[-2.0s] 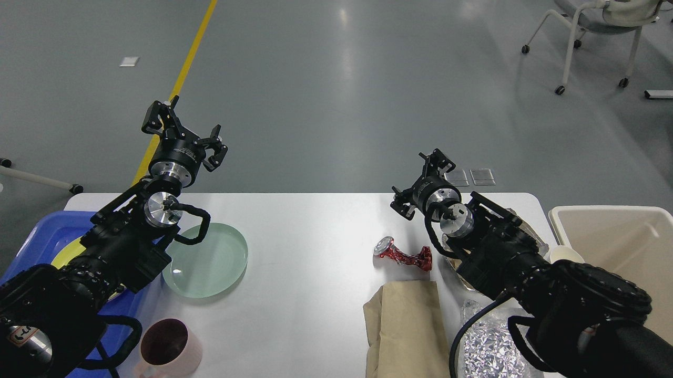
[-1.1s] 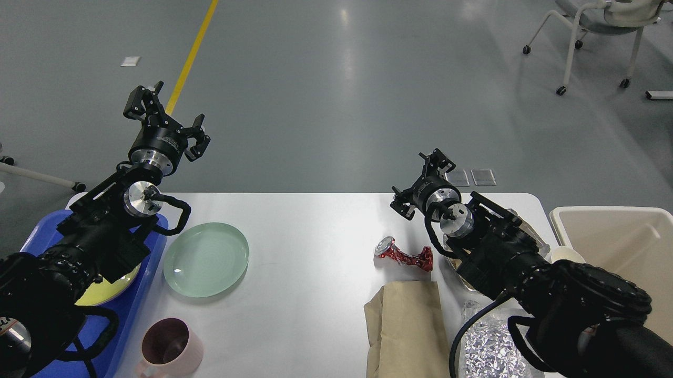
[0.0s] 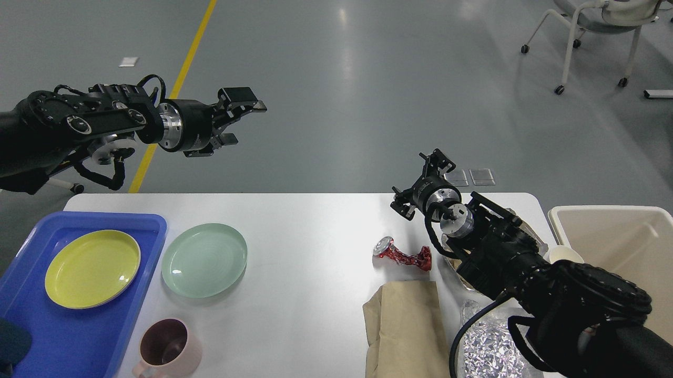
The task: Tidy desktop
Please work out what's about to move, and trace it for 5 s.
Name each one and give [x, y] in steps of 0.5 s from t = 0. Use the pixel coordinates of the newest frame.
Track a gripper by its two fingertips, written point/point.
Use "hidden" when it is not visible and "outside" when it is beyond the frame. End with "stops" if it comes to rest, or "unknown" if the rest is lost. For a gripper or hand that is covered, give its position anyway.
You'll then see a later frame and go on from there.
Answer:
pink mug: [170, 350] [170, 350] [170, 350] [170, 350] [170, 350] [170, 350] [170, 350] [170, 348] [168, 339] [167, 330] [129, 263]
robot's left gripper: [261, 110]/[233, 139] [222, 180]/[177, 197] [169, 233]/[112, 245] [133, 295]/[73, 299] [154, 319]/[104, 313] [164, 337]/[118, 331] [168, 342]/[122, 336] [160, 341]/[145, 339] [150, 345]/[150, 345] [151, 334]/[151, 334] [109, 273]/[109, 273]

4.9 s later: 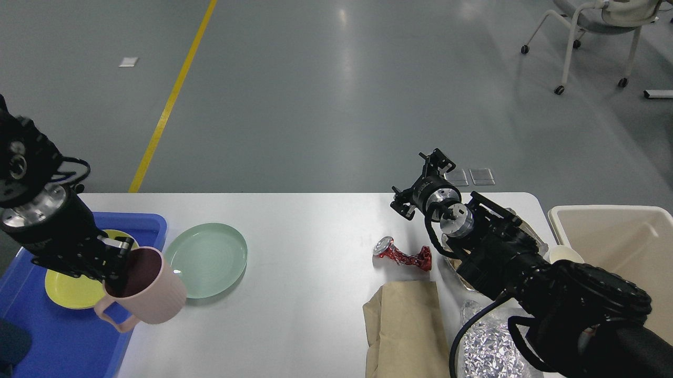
pink mug: [146, 288] [74, 180] [54, 230] [51, 308] [52, 326] [54, 336] stops
robot's left gripper: [126, 291]/[126, 291] [37, 170]/[37, 170] [18, 194]/[18, 194] [13, 319]/[13, 319] [21, 333]/[21, 333] [28, 341]/[22, 342] [41, 333]/[16, 339] [50, 309]/[16, 321] [61, 214]/[26, 228] [79, 119]/[45, 134] [172, 215]/[144, 227]

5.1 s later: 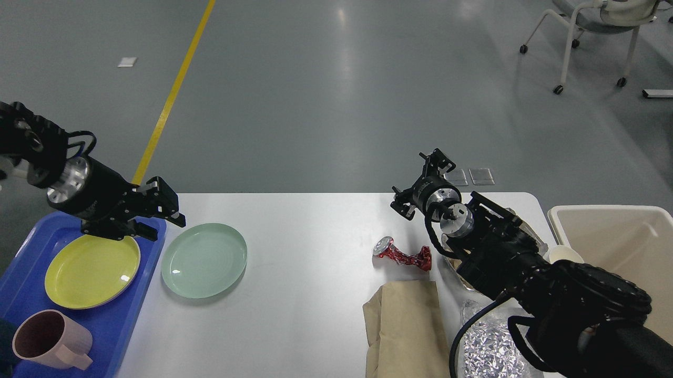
pale green plate: [205, 260] [205, 260] [205, 260] [205, 260] [205, 260] [205, 260] [205, 260] [205, 262] [216, 275] [208, 247] [153, 169]
robot's left gripper: [183, 222]/[157, 234] [195, 269]/[172, 280] [171, 279]/[136, 299] [176, 284]/[144, 304] [178, 268]/[156, 283] [183, 280]/[164, 292] [184, 284]/[172, 291] [179, 292]/[175, 295] [176, 298]/[176, 298] [167, 273]/[167, 273] [95, 184]/[95, 184]

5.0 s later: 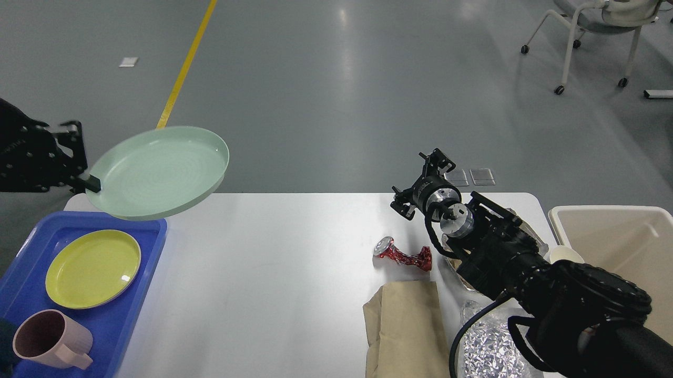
pale green plate: [158, 173] [112, 145] [89, 217] [82, 242] [84, 249] [73, 258] [87, 249] [88, 249] [88, 250] [89, 251] [93, 259]
robot's left gripper: [106, 197]/[106, 197] [42, 162]/[42, 162] [26, 252]/[26, 252] [28, 268]/[28, 268] [35, 266]/[34, 267] [28, 276]/[10, 286] [49, 264]/[24, 281] [55, 258]/[13, 285] stops

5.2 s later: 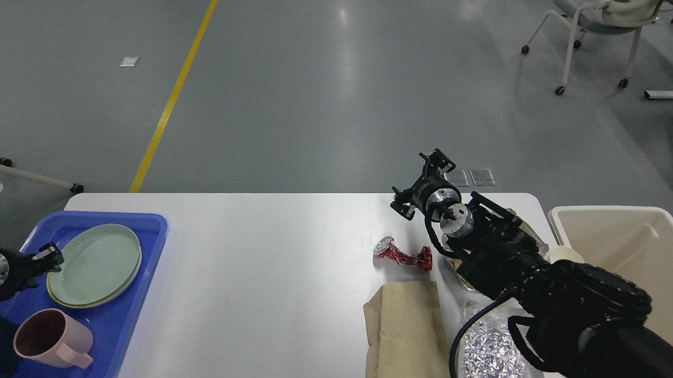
robot's left gripper: [59, 260]/[16, 288] [65, 260]/[23, 289] [59, 223]/[17, 256] [91, 102]/[60, 139] [70, 15]/[69, 63] [44, 10]/[74, 58] outside/[64, 44] [64, 16]/[100, 59] [134, 42]/[163, 81] [162, 72]/[195, 106] [147, 81]/[184, 110]

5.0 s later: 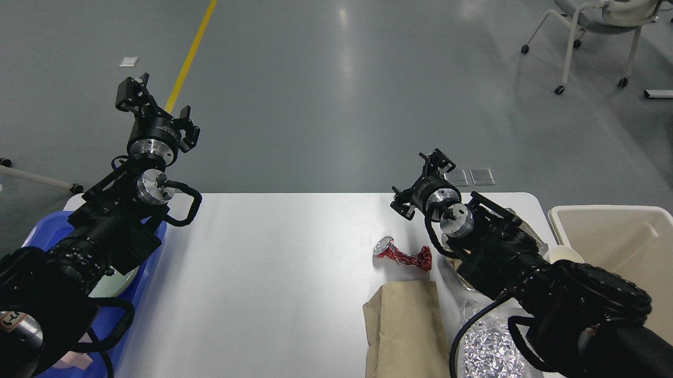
robot's left gripper: [147, 80]/[184, 110] [140, 120]/[180, 140] stops
robot's right gripper: [421, 155]/[397, 186] [421, 155]/[397, 186] [421, 155]/[397, 186] [421, 155]/[397, 186] [421, 155]/[397, 186] [429, 144]/[408, 177] [451, 139]/[426, 170] [457, 136]/[431, 167] [485, 127]/[458, 159] [473, 98]/[452, 136] [441, 38]/[454, 82]

